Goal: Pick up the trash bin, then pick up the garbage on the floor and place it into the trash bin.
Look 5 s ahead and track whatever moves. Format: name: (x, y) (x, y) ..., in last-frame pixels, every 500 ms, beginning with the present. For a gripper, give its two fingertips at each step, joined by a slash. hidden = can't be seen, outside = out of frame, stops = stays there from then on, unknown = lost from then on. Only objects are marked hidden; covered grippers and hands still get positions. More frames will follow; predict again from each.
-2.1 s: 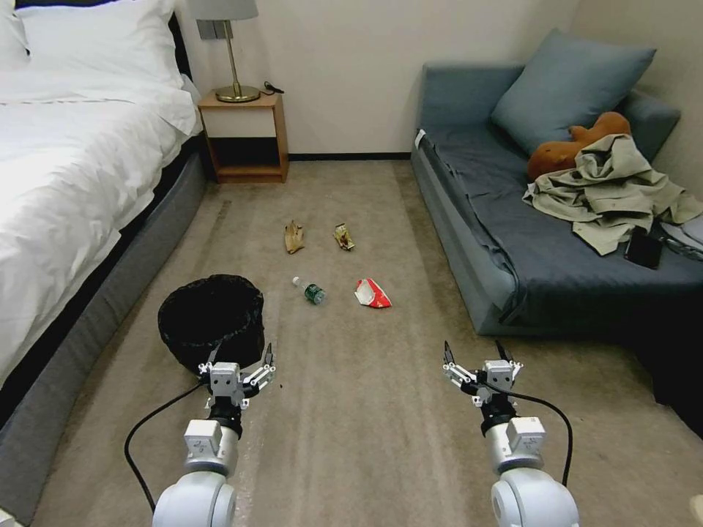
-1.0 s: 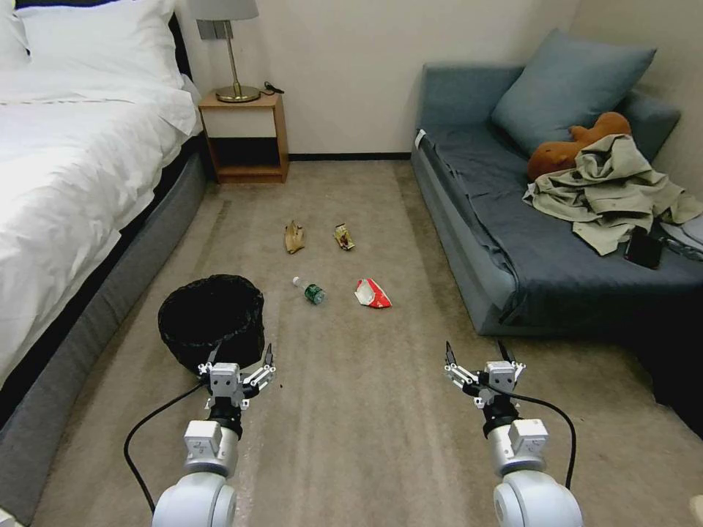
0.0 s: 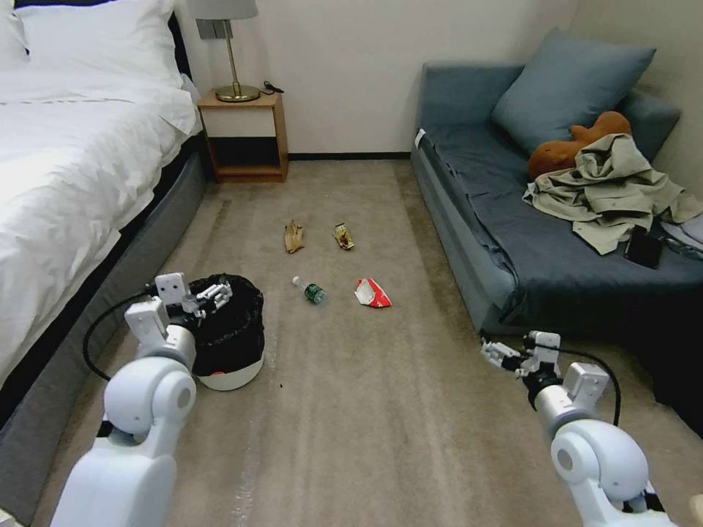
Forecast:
white trash bin with black liner: (213, 330) (213, 330) (213, 330) (213, 330) (213, 330) (213, 330) (210, 331) (213, 333) (214, 334) (204, 334) (196, 335)
robot's left gripper: (178, 287)/(226, 278) (115, 289)/(164, 276) (94, 300)/(141, 285) (102, 322)/(147, 309) (119, 315)/(162, 304) (136, 319)/(177, 311) (140, 333)/(180, 324) (155, 336)/(181, 331) (163, 334)/(168, 333) (154, 326)/(158, 325) (141, 311)/(143, 311)
robot's right gripper: (529, 341)/(482, 334) (526, 338)/(480, 333) (530, 342)/(483, 336) (527, 348)/(480, 342) (529, 349)/(482, 343) (525, 355)/(479, 349) (512, 357)/(468, 353) (509, 358)/(465, 354) stops

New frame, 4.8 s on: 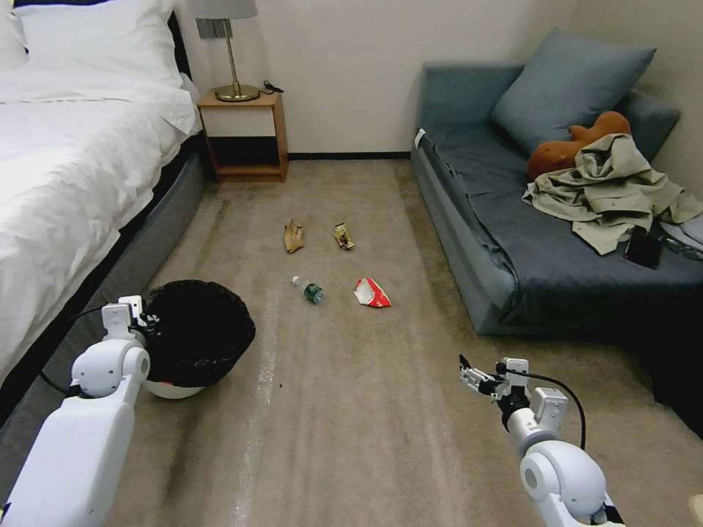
red and white paper wrapper: (372, 293) (372, 293) (372, 293) (374, 303) (375, 313) (376, 324) (376, 337) (379, 352) (381, 372) (383, 395) (384, 417)
clear plastic bottle with green label: (310, 291) (310, 291) (310, 291) (310, 300) (310, 310) (309, 320) (307, 334) (306, 350) (305, 370) (302, 393) (300, 415)
robot's right gripper: (507, 363)/(463, 358) (507, 358)/(463, 354) (504, 357)/(460, 354) (504, 358)/(460, 356) (504, 360)/(460, 357) (502, 360)/(459, 358) (501, 363)/(456, 362) (499, 363)/(455, 362) (497, 364)/(454, 363) stops

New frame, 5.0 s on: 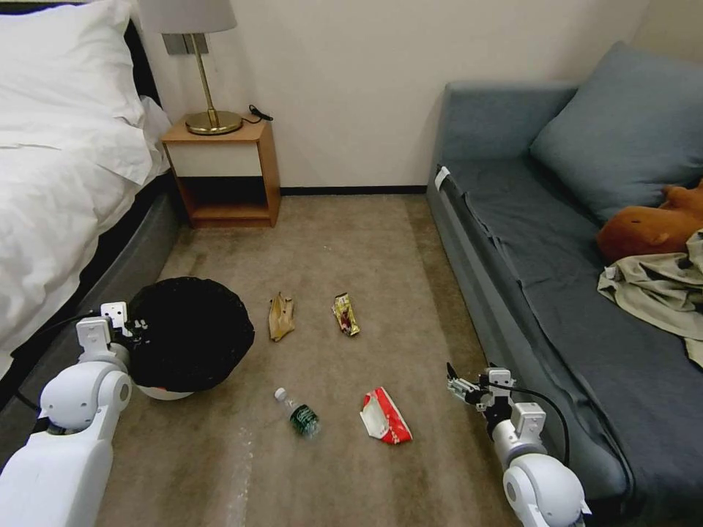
white trash bin with black liner: (189, 337) (184, 343) (179, 348) (181, 354) (186, 359) (190, 365) (193, 364) (196, 364) (202, 365) (207, 368) (216, 370)
red and white paper wrapper: (384, 417) (385, 435) (386, 452) (387, 456) (387, 456) (387, 456) (388, 450) (389, 444) (378, 374) (346, 298) (274, 292)
clear plastic bottle with green label: (300, 415) (297, 433) (295, 451) stops
robot's left gripper: (136, 317)/(138, 317) (132, 321)/(135, 321) (127, 327)/(129, 327) (133, 323)/(135, 323) (141, 331)/(144, 331) (136, 344)/(139, 344) (140, 339)/(143, 339) (145, 338)/(147, 338) (150, 341)/(152, 341) (158, 349)/(160, 349) (166, 350)/(168, 350)
robot's right gripper: (493, 367)/(450, 367) (483, 369)/(440, 372) (459, 359)/(419, 366) (436, 373)/(403, 391) (410, 411)/(381, 433) (407, 429)/(379, 454) (400, 434)/(378, 457) (392, 443)/(384, 450) (380, 355)/(380, 355) (356, 291)/(356, 291) (280, 291)/(279, 291)

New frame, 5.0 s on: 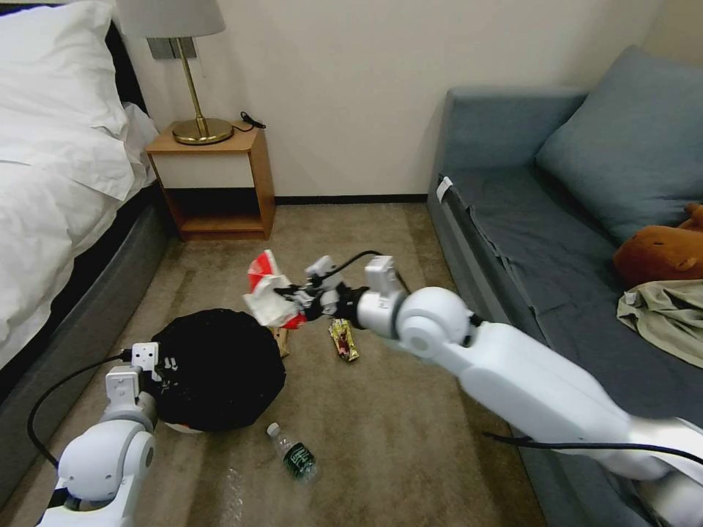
white trash bin with black liner: (216, 370) (224, 367) (225, 370) (213, 368) (194, 368) (184, 359) (184, 357) (187, 357) (193, 355) stops
red and white paper wrapper: (274, 292) (221, 337) (227, 358) (224, 386) (212, 395) (205, 388) (205, 385) (208, 385) (214, 383) stops
clear plastic bottle with green label: (294, 455) (294, 455) (294, 455) (294, 455) (294, 455) (294, 455) (294, 455) (294, 455) (294, 455) (295, 455) (304, 437)
robot's left gripper: (166, 350)/(168, 350) (173, 347)/(175, 347) (177, 350)/(179, 350) (164, 349)/(166, 348) (139, 350)/(142, 350) (127, 340)/(130, 340) (127, 339)/(129, 339) (131, 339)/(134, 339) (138, 337)/(141, 337) stops
robot's right gripper: (280, 291)/(279, 291) (227, 338)/(227, 338) (239, 350)/(230, 358) (249, 326)/(219, 353) (291, 294)/(256, 321) (311, 346)/(279, 374) (306, 406)/(278, 439) (302, 428)/(275, 464) (312, 441)/(287, 477) (318, 448)/(299, 476) (313, 445)/(306, 454)

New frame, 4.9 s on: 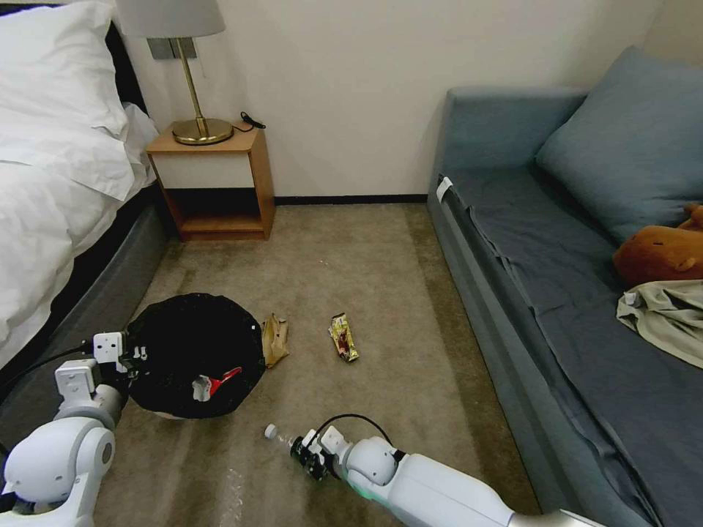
white trash bin with black liner: (194, 356) (194, 355) (193, 351) (201, 341) (210, 339) (213, 341) (208, 342) (203, 343) (198, 340) stops
red and white paper wrapper: (214, 384) (215, 383) (215, 379) (223, 369) (232, 367) (233, 371) (229, 372) (225, 374) (220, 370) stops
clear plastic bottle with green label: (299, 450) (323, 382) (345, 300) (294, 227) (232, 293) (234, 327) hidden hidden hidden hidden hidden
robot's left gripper: (140, 338)/(142, 338) (139, 338)/(141, 338) (138, 335)/(141, 335) (146, 326)/(148, 325) (156, 322)/(158, 321) (160, 325)/(162, 325) (156, 329)/(158, 328) (147, 329)/(149, 329) (141, 325)/(143, 324) stops
robot's right gripper: (313, 450)/(304, 462) (331, 393)/(325, 400) (356, 308)/(349, 314) (315, 238)/(307, 244) (247, 303)/(237, 311) (259, 328)/(238, 348) (272, 300)/(237, 330) (319, 209)/(278, 223) (389, 254)/(351, 255) (400, 310)/(364, 310) (399, 355)/(364, 358)

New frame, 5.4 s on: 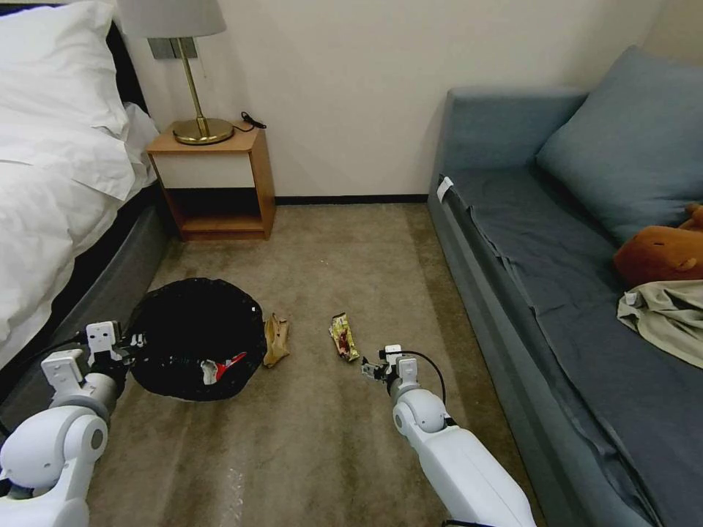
white trash bin with black liner: (197, 339) (192, 342) (185, 343) (180, 340) (179, 340) (180, 340) (181, 340) stops
red and white paper wrapper: (221, 369) (216, 371) (210, 372) stops
robot's left gripper: (141, 326)/(144, 326) (135, 327)/(138, 326) (128, 331)/(130, 331) (123, 329)/(125, 328) (122, 327)/(124, 327) (123, 329)/(126, 328) (124, 329)/(127, 329) (126, 329)/(128, 329) (131, 330)/(134, 329) stops
robot's right gripper: (400, 356)/(366, 359) (400, 359)/(366, 363) (396, 360)/(362, 365) (396, 358)/(361, 363) (394, 360)/(360, 365) (397, 360)/(363, 365) (397, 363)/(363, 368) (396, 362)/(362, 368) (396, 356)/(363, 364) (389, 332)/(356, 342) (392, 363)/(361, 379)

